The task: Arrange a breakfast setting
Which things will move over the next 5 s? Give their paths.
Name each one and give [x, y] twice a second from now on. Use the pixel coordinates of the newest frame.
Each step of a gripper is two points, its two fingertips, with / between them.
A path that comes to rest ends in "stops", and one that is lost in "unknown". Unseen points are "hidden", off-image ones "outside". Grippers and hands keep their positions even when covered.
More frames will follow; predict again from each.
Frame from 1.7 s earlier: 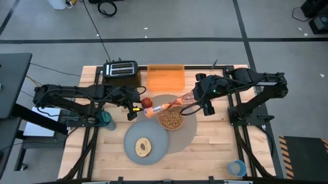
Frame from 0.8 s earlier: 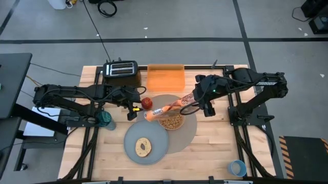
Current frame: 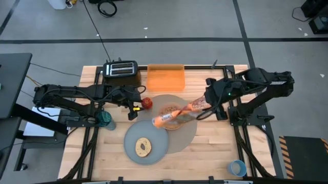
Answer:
orange cereal box: [184, 112] [186, 111] [188, 109] [190, 106] [185, 107] [184, 106] [188, 105] [195, 102] [196, 96] [187, 93] [171, 94]
robot's left gripper: [143, 102]/[144, 109] [143, 102]/[145, 109] [144, 102]/[145, 109] [144, 102]/[145, 109] [141, 100]/[141, 108] [140, 100]/[140, 108] [140, 100]/[140, 109] [140, 106]/[138, 115] [143, 107]/[141, 116] [151, 99]/[150, 110] [165, 96]/[165, 109]
robot's right gripper: [203, 110]/[200, 100] [205, 104]/[203, 94] [206, 108]/[204, 98] [208, 105]/[206, 95] [203, 105]/[201, 95] [202, 105]/[200, 95] [205, 104]/[203, 94] [213, 103]/[212, 94] [213, 102]/[212, 93] [210, 103]/[210, 93] [196, 102]/[196, 91]

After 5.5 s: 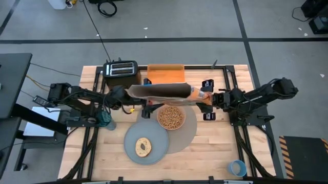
orange cereal box: [171, 95] [166, 88] [167, 85] [173, 91] [174, 91] [180, 85] [211, 67] [223, 63] [221, 64] [220, 66] [221, 67]
robot's left gripper: [164, 90]/[164, 103] [164, 91]/[163, 97] [159, 91]/[159, 92] [165, 96]/[165, 97] [165, 96]/[165, 96] [160, 90]/[160, 96] [143, 95]/[143, 104] [142, 109]/[141, 118] [141, 117]/[139, 126] stops
robot's right gripper: [197, 104]/[196, 92] [189, 96]/[190, 85] [188, 97]/[192, 84] [184, 98]/[186, 84] [180, 92]/[180, 88] [184, 86]/[184, 86] [213, 67]/[213, 67] [224, 71]/[224, 71] [218, 67]/[223, 67] [213, 69]/[221, 68] [217, 72]/[226, 70]

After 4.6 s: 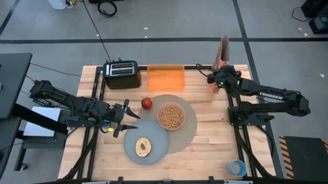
robot's left gripper: [141, 119]/[138, 128] [141, 119]/[138, 128] [141, 119]/[138, 128] [141, 119]/[138, 128] [141, 119]/[138, 128] [141, 119]/[138, 128] [141, 118]/[139, 127] [141, 117]/[139, 126] [140, 120]/[138, 129] [129, 125]/[126, 134] [96, 128]/[100, 134]
robot's right gripper: [214, 70]/[223, 69] [218, 72]/[227, 70] [221, 66]/[230, 64] [223, 63]/[232, 61] [219, 67]/[231, 63] [222, 60]/[234, 56] [203, 63]/[212, 55] [180, 82]/[186, 70] [174, 116]/[175, 101] [171, 132]/[171, 118] [173, 128]/[173, 115]

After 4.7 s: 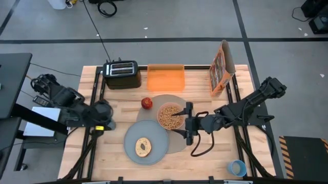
robot's left gripper: [112, 122]/[112, 130] [89, 135]/[95, 139] [85, 127]/[92, 131] [85, 126]/[93, 128] [92, 121]/[99, 123] [96, 120]/[102, 121] [95, 124]/[99, 125] [95, 122]/[99, 123] [92, 124]/[97, 125] [94, 120]/[98, 123] [112, 124]/[111, 130]
robot's right gripper: [171, 130]/[171, 116] [175, 127]/[174, 115] [180, 128]/[179, 116] [179, 128]/[178, 116] [178, 129]/[176, 116] [178, 129]/[176, 117] [178, 130]/[176, 118] [178, 131]/[176, 118] [178, 131]/[177, 118] [179, 130]/[177, 117] [175, 113]/[178, 101]

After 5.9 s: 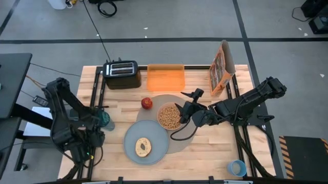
robot's left gripper: [101, 133]/[99, 139] [103, 129]/[101, 134] [99, 134]/[97, 140] [88, 138]/[87, 144] [86, 131]/[86, 137] [95, 127]/[93, 133] [97, 127]/[93, 132] [92, 129]/[89, 135] [87, 128]/[85, 133] [88, 127]/[86, 133] [97, 129]/[95, 134]
robot's right gripper: [175, 103]/[181, 92] [174, 106]/[179, 95] [173, 110]/[177, 98] [173, 110]/[177, 99] [172, 114]/[176, 103] [173, 118]/[176, 106] stops

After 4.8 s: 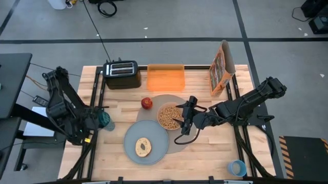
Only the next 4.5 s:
robot's left gripper: [94, 129]/[92, 135] [104, 127]/[102, 132] [110, 122]/[109, 127] [112, 118]/[109, 128] [114, 119]/[109, 129] [116, 120]/[111, 129] [116, 121]/[112, 129] [116, 122]/[112, 129] [115, 121]/[111, 128] [113, 119]/[109, 126]

